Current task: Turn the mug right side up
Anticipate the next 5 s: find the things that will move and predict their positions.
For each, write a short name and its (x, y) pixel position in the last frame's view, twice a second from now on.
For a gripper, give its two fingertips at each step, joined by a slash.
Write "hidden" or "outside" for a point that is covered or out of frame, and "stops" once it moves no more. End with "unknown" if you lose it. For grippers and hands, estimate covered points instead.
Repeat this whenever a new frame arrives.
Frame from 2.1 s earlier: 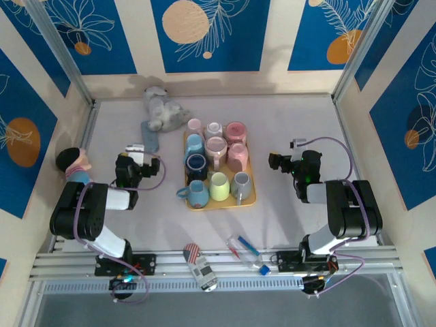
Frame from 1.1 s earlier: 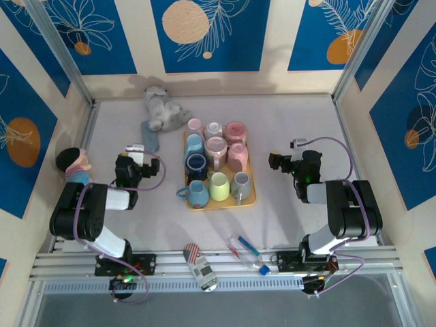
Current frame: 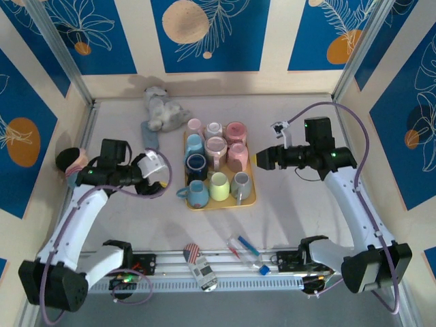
teal mug with red flower: (196, 194) (196, 194) (196, 194) (196, 194) (196, 193) (196, 193) (197, 181) (193, 148) (187, 114) (186, 99) (182, 93)
robot's left gripper: (159, 166)/(168, 185) (169, 174)/(173, 192) (181, 183)/(182, 197) (184, 183)/(185, 194) (187, 187)/(187, 194) (188, 191)/(188, 191) (183, 183)/(183, 184) (182, 154)/(182, 155) (181, 123)/(182, 123) (181, 110)/(181, 109) (179, 105)/(179, 105)
robot's right gripper: (252, 159)/(260, 156) (250, 166)/(258, 165) (250, 166)/(257, 165) (250, 167)/(257, 166) (251, 167)/(258, 167) (251, 167)/(258, 167) (251, 165)/(258, 165) (247, 153)/(250, 152) (224, 142)/(227, 145) (214, 131)/(216, 140) (203, 127)/(205, 137)

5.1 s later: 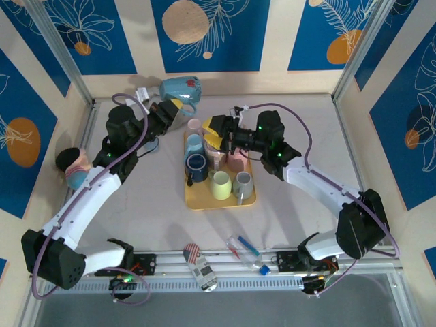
teal mug with red flower: (181, 92) (182, 92) (182, 92) (181, 93) (180, 94) (183, 93) (203, 93) (240, 96) (260, 101) (268, 106) (272, 108)
robot's left gripper: (179, 104)/(179, 103) (179, 103)/(179, 102) (180, 104)/(180, 103) (180, 105)/(181, 104) (180, 107)/(181, 106) (177, 115)/(182, 103) (164, 126)/(179, 121) (172, 135)/(186, 140) (175, 130)/(188, 138) (174, 131)/(188, 141) (174, 134)/(188, 145)
robot's right gripper: (203, 125)/(205, 135) (199, 115)/(200, 123) (194, 107)/(194, 115) (189, 106)/(189, 113) (185, 107)/(185, 110) (187, 108)/(187, 110) (204, 105)/(206, 106) (245, 107)/(247, 107) (266, 112)/(269, 112) (271, 116)/(274, 116) (274, 121)/(277, 121)

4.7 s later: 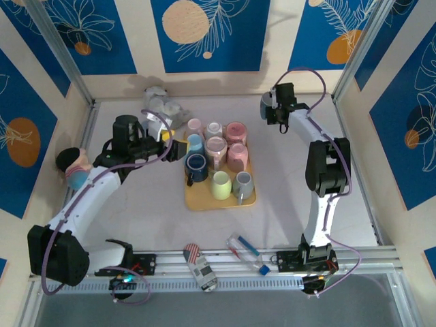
robot's left gripper: (174, 133)/(188, 143) (175, 135)/(189, 145) (173, 134)/(188, 145) (170, 138)/(185, 149) (167, 156)/(181, 164) (174, 173)/(187, 177) (182, 175)/(193, 178) (186, 177)/(195, 180) (189, 175)/(197, 178) (190, 178)/(194, 179) (189, 176)/(191, 177)
robot's right gripper: (272, 115)/(275, 115) (274, 117)/(277, 117) (269, 116)/(278, 115) (271, 115)/(283, 115) (254, 133)/(265, 134) (248, 148)/(257, 152) (246, 152)/(254, 156) stops

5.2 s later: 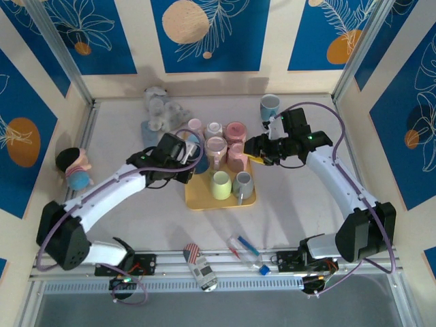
dark navy mug: (196, 159) (179, 127) (175, 114) (174, 106) (174, 107) (172, 108) (172, 109) (185, 110) (235, 110) (279, 111) (292, 117)
robot's left gripper: (189, 170)/(191, 171) (179, 142)/(181, 141) (176, 123)/(176, 123) (177, 121)/(177, 120) (177, 121)/(177, 120) (177, 123)/(177, 122) (177, 129)/(178, 123) (166, 146)/(175, 141) (163, 157)/(176, 156) (170, 157)/(182, 157) (177, 158)/(189, 158)
robot's right gripper: (242, 152)/(250, 157) (227, 145)/(232, 149) (204, 138)/(207, 144) (192, 129)/(194, 134) (185, 126)/(186, 132) (178, 125)/(179, 129) (177, 125)/(178, 127) (191, 126)/(193, 127) (240, 120)/(243, 120) (284, 124)/(287, 125) (300, 131)/(303, 131)

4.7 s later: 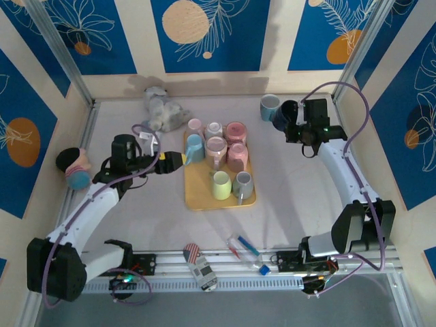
dark navy mug: (285, 117) (296, 118) (296, 116) (291, 113) (289, 111) stops
robot's left gripper: (173, 157)/(185, 157) (179, 157)/(191, 157) (181, 156)/(192, 158) (180, 159)/(192, 160) (176, 161)/(189, 162) (170, 156)/(185, 159) (178, 156)/(190, 160) (180, 156)/(189, 160) (183, 157)/(189, 159) stops
robot's right gripper: (291, 131)/(294, 131) (302, 131)/(305, 132) (299, 129)/(301, 129) (294, 123)/(296, 123) (288, 117)/(294, 117) (291, 119)/(302, 120) (279, 134)/(288, 138) (248, 130)/(256, 134) (245, 129)/(252, 134) (247, 130)/(254, 135) (246, 133)/(253, 138)

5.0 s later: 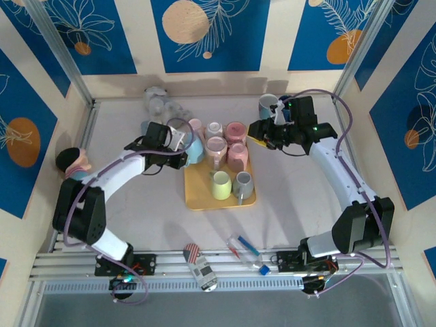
light blue mug: (192, 149) (184, 133) (176, 119) (156, 119) (161, 115) (163, 113) (166, 111) (167, 107) (167, 101) (168, 98) (169, 95)
robot's left gripper: (185, 158)/(186, 159) (180, 143)/(181, 143) (173, 132)/(174, 132) (165, 122)/(165, 121) (165, 114)/(165, 114) (168, 113)/(168, 113) (169, 113)/(169, 112) (169, 106)/(169, 106) (169, 104)/(169, 104) (170, 99)/(170, 99) (170, 97)/(170, 97)
robot's right gripper: (246, 133)/(253, 138) (233, 133)/(239, 137) (224, 130)/(228, 134) (215, 127)/(218, 132) (202, 128)/(206, 134) (198, 127)/(203, 131) (208, 133)/(214, 135) (209, 128)/(212, 136) (209, 127)/(210, 138) (189, 125)/(189, 137) (177, 118)/(175, 128)

